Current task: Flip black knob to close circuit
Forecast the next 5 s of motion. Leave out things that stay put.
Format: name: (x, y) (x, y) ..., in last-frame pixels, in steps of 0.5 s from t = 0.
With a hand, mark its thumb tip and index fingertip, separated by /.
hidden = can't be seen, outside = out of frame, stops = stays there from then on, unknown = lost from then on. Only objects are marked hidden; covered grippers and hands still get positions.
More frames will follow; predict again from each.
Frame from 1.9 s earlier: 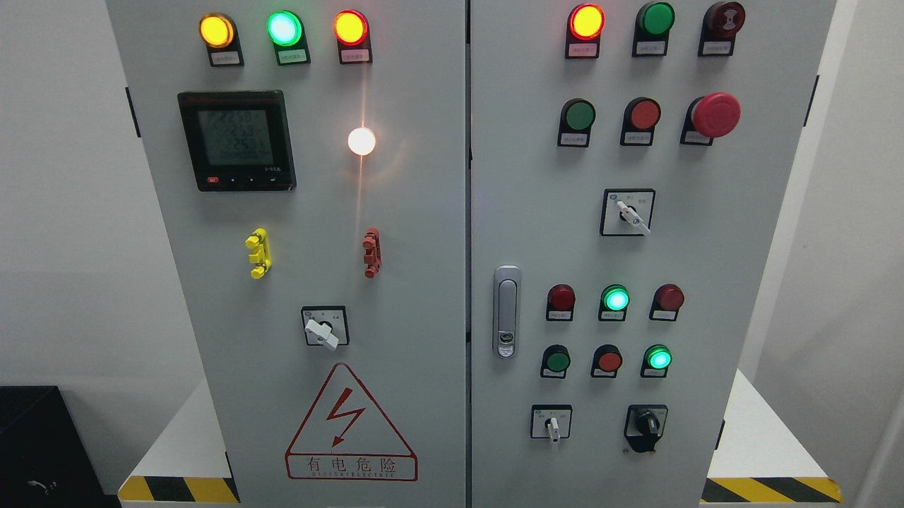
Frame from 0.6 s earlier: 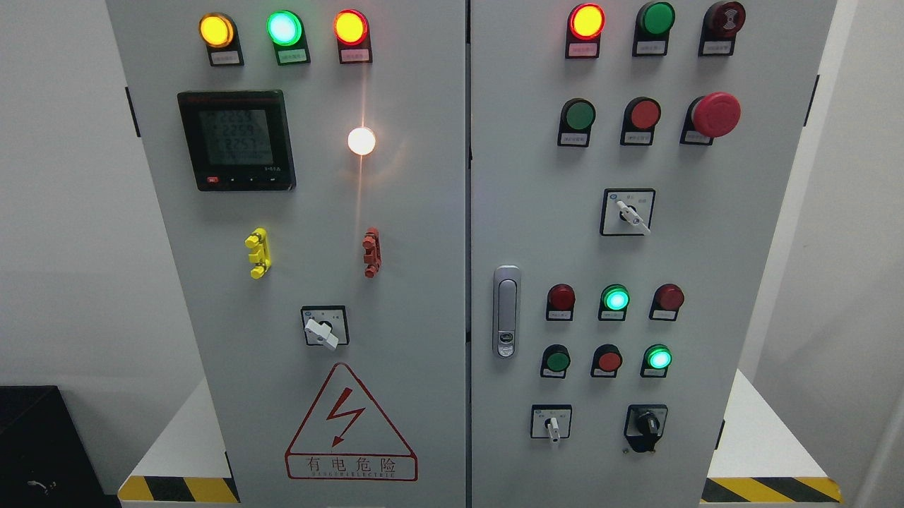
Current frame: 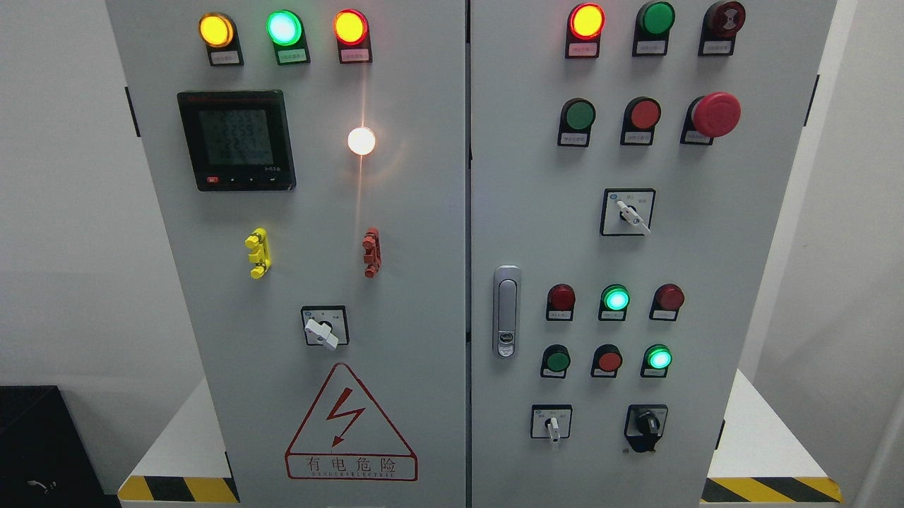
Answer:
right robot hand: outside outside outside outside outside outside (610, 495)/(664, 492) (617, 465)/(671, 464) (627, 445)/(681, 447) (633, 442)/(688, 445) (636, 440)/(692, 444)

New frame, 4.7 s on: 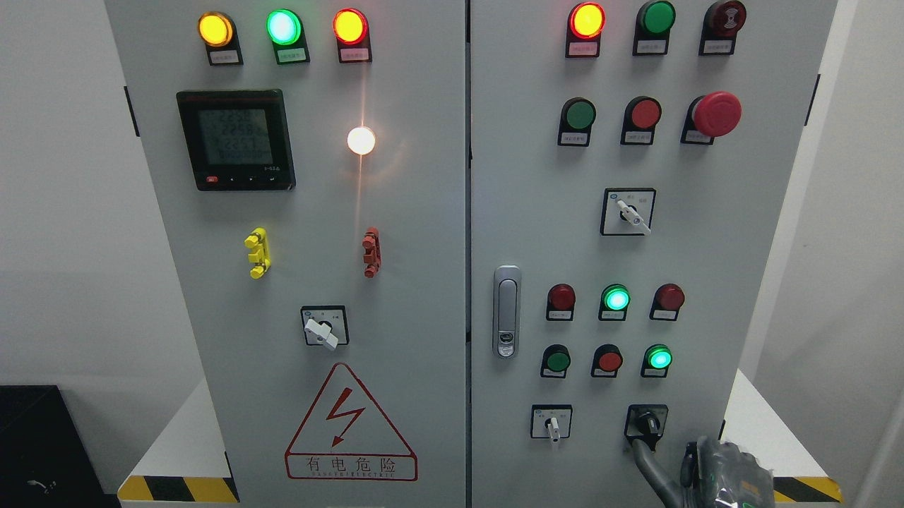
right robot hand: (636, 442)/(691, 446) (636, 439)/(692, 443) (637, 436)/(694, 440) (651, 444)/(706, 445) (660, 447)/(715, 446) (661, 446)/(718, 445) (661, 446)/(718, 445) (659, 445)/(716, 444) (651, 441)/(707, 443) (645, 438)/(701, 443) (647, 444)/(701, 448)

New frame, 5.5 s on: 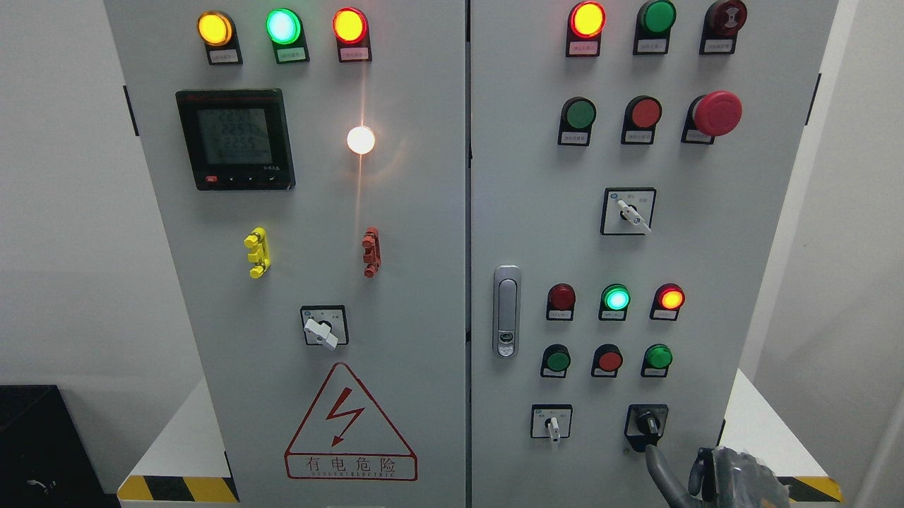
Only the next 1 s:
right robot hand: (650, 449)/(702, 453) (648, 463)/(679, 475) (646, 477)/(656, 496)

